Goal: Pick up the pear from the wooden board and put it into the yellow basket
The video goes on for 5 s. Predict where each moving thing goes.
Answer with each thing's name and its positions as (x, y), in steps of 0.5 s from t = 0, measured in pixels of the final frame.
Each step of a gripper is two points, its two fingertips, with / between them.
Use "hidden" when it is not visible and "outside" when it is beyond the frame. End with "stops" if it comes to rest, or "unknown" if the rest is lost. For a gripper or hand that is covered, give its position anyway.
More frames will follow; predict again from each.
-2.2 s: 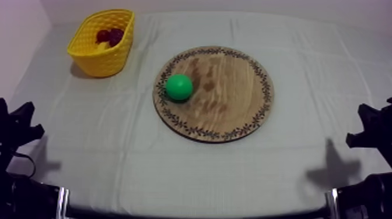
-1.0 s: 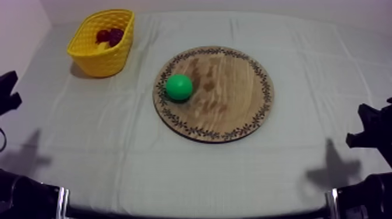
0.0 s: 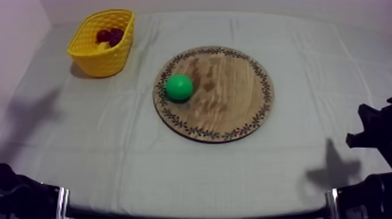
green round pear: (179, 87) (179, 87) (179, 87) (179, 87) (179, 87) (179, 87) (179, 87) (179, 87) (178, 85) (176, 83) (148, 66)
robot's left gripper: outside outside outside (148, 0)/(165, 1) (128, 20)/(171, 21) (129, 55)/(171, 57) (143, 74)/(182, 78) (155, 82)/(191, 86) (160, 89)/(193, 94) (164, 86)/(190, 90) (139, 67)/(166, 73)

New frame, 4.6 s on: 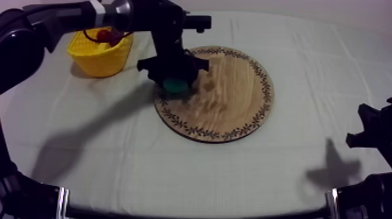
green round pear: (175, 82) (141, 62) (107, 43) (73, 23) (90, 21) (100, 21) (99, 27) (103, 35) (106, 44) (108, 51) (108, 51)
robot's left gripper: (162, 83)/(188, 87) (128, 64)/(154, 70) (71, 56)/(96, 64) (66, 27)/(92, 29) (86, 10)/(110, 9) (95, 32)/(116, 32) (89, 29)/(113, 28) (67, 21)/(100, 16) (52, 6)/(54, 5) (21, 31)/(21, 31) (23, 86)/(23, 86)

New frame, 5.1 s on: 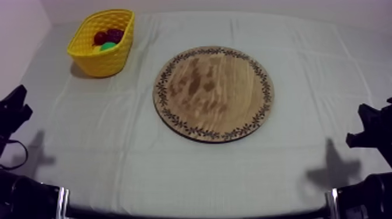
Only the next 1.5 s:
robot's left gripper: (26, 91)/(26, 91) (28, 97)/(28, 97) (37, 105)/(37, 105) (38, 106)/(38, 106)

